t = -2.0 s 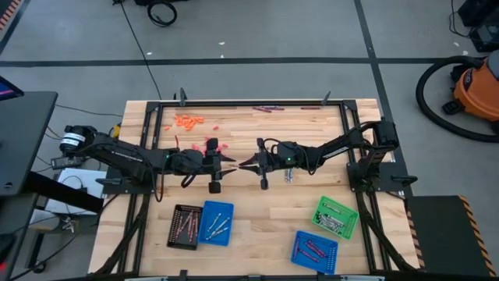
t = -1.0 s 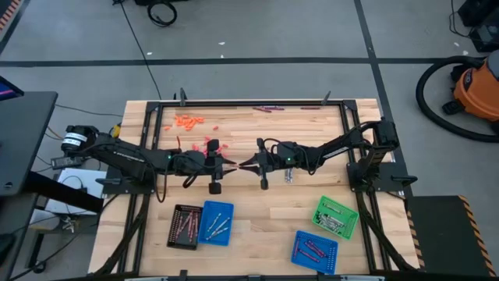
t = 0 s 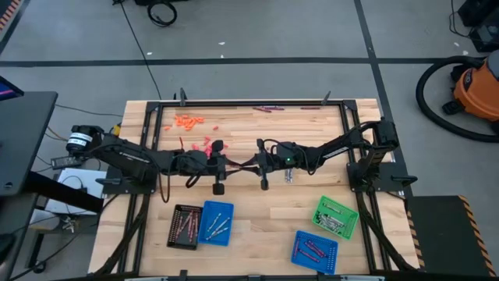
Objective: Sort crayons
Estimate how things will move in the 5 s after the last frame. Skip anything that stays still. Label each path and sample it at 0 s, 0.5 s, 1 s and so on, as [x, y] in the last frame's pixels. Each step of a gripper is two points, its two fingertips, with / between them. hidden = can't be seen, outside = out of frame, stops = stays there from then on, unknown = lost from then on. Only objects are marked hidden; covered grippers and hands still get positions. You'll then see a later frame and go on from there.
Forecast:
red crayon: [237, 166] [232, 167] [228, 169] [213, 185] hidden hidden hidden hidden [183, 227] stops
robot's left gripper: [241, 165]/[241, 170] [240, 165]/[240, 167] [230, 167]/[230, 168] [214, 180]/[214, 181] [200, 206]/[200, 208] [187, 225]/[188, 226] [184, 229]/[185, 231] [180, 227]/[184, 234] [200, 206]/[203, 215] [217, 168]/[220, 177] [224, 166]/[225, 175]
robot's right gripper: [240, 169]/[239, 166] [240, 169]/[240, 165] [245, 168]/[244, 161] [245, 168]/[244, 160] [244, 167]/[243, 159] [244, 172]/[243, 164] [243, 178]/[242, 170] [243, 181]/[242, 173] [244, 177]/[243, 169] [256, 163]/[258, 156] [261, 152]/[262, 146]

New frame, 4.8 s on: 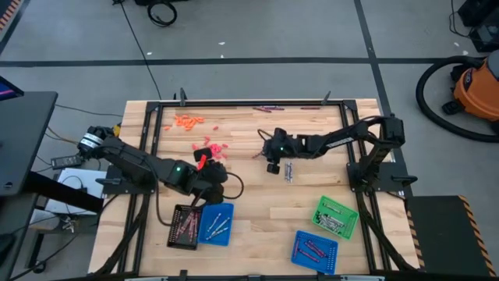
red crayon: [260, 154] [260, 154] [261, 153] [261, 155] [258, 162] [251, 168] [244, 173] [238, 176] [236, 176] [235, 177] [226, 185]
robot's left gripper: [221, 166]/[223, 175] [227, 168]/[228, 177] [228, 177]/[227, 186] [223, 170]/[225, 178] [225, 167]/[228, 180] [228, 167]/[231, 180] [232, 170]/[233, 181] [233, 170]/[235, 180] [234, 172]/[235, 177] [234, 174]/[234, 175] [230, 179]/[230, 180]
robot's right gripper: [261, 155]/[263, 149] [259, 153]/[260, 146] [260, 155]/[261, 149] [261, 156]/[262, 154] [257, 162]/[257, 160] [245, 171]/[245, 169] [238, 179]/[238, 177] [237, 178]/[237, 176] [237, 177]/[237, 175] [237, 179]/[237, 175] [243, 181]/[243, 172]

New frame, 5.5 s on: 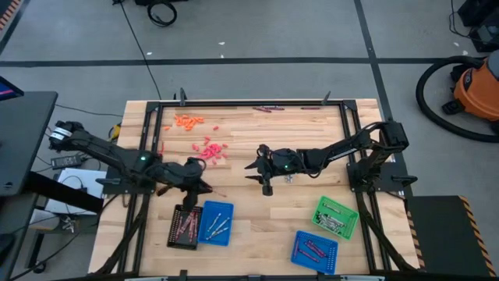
red crayon: [218, 193] [203, 208] [189, 223] [177, 236] [178, 232] [179, 229] stops
robot's left gripper: [212, 189]/[213, 190] [188, 216]/[188, 217] [177, 223]/[178, 223] [171, 230]/[172, 230] [176, 227]/[179, 231] [194, 222]/[195, 227] [208, 202]/[208, 208] [214, 186]/[214, 192] stops
robot's right gripper: [245, 177]/[245, 169] [243, 169]/[243, 160] [242, 167]/[242, 159] [241, 167]/[241, 159] [241, 167]/[241, 159] [247, 164]/[247, 156] [258, 161]/[261, 154] [290, 165]/[293, 158] [291, 171]/[295, 166] [294, 173]/[298, 167] [295, 173]/[299, 167]

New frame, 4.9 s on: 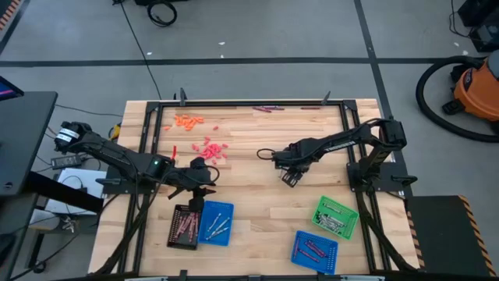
gray crayon: [291, 173] hidden hidden hidden hidden hidden [245, 183] [243, 180] [242, 179] [242, 179] [233, 190]
robot's left gripper: [216, 186]/[216, 192] [216, 186]/[216, 192] [216, 186]/[216, 192] [216, 186]/[216, 192] [220, 184]/[220, 191] [228, 176]/[229, 188] [238, 176]/[238, 188] [241, 172]/[241, 183] [244, 172]/[244, 182] [244, 177]/[244, 178] [242, 176]/[242, 178]
robot's right gripper: [296, 174]/[301, 168] [299, 168]/[304, 163] [298, 174]/[302, 170] [298, 175]/[300, 172] [295, 172]/[295, 171] [267, 178]/[267, 176] [245, 184]/[245, 182] [242, 183]/[242, 181] [242, 183]/[242, 181] [242, 183]/[242, 181] [247, 183]/[247, 176]

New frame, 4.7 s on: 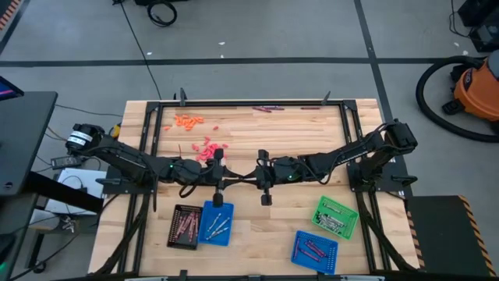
gray crayon: [242, 179] [227, 197] [212, 216] [208, 222] [212, 224] [218, 223] stops
robot's left gripper: [244, 177]/[244, 178] [236, 185]/[236, 187] [217, 211]/[217, 212] [213, 215]/[213, 216] [217, 216]/[218, 218] [217, 211]/[218, 217] [221, 198]/[220, 205] [225, 176]/[224, 184] [232, 165]/[230, 173] [237, 162]/[237, 169] [238, 152]/[239, 159]
robot's right gripper: [242, 182]/[242, 180] [255, 183]/[255, 173] [258, 182]/[259, 172] [258, 182]/[259, 173] [258, 183]/[258, 174] [260, 184]/[260, 174] [269, 173]/[269, 165] [276, 165]/[277, 157] [278, 161]/[280, 153] [287, 162]/[290, 156] [286, 169]/[291, 163]

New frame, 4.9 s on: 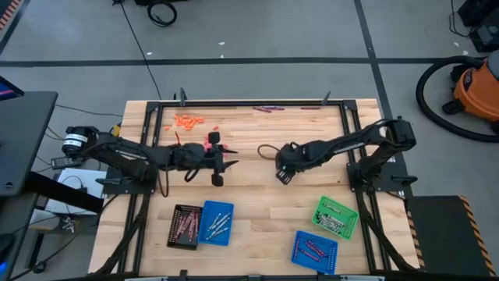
robot's left gripper: [238, 153]/[239, 161] [238, 150]/[239, 158] [237, 151]/[238, 158] [237, 151]/[238, 158] [237, 151]/[238, 159] [232, 162]/[232, 169] [220, 173]/[219, 181] [213, 180]/[211, 188] stops
robot's right gripper: [286, 168]/[291, 162] [286, 171]/[292, 166] [287, 174]/[292, 170] [290, 174]/[290, 174] [288, 174]/[289, 173] [262, 193]/[262, 191] [240, 207]/[240, 205] [220, 224]/[219, 222] [219, 228]/[217, 226] [226, 217]/[222, 211] [248, 194]/[245, 188]

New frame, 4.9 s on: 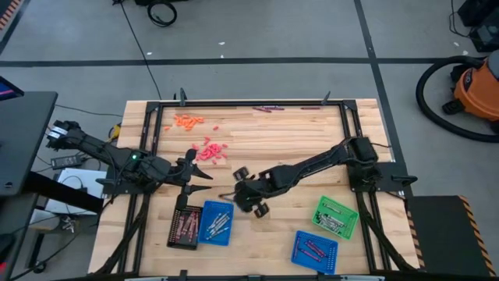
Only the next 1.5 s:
robot's right gripper: [241, 199]/[238, 193] [269, 178]/[266, 173] [284, 168]/[281, 164] [283, 167]/[279, 164]

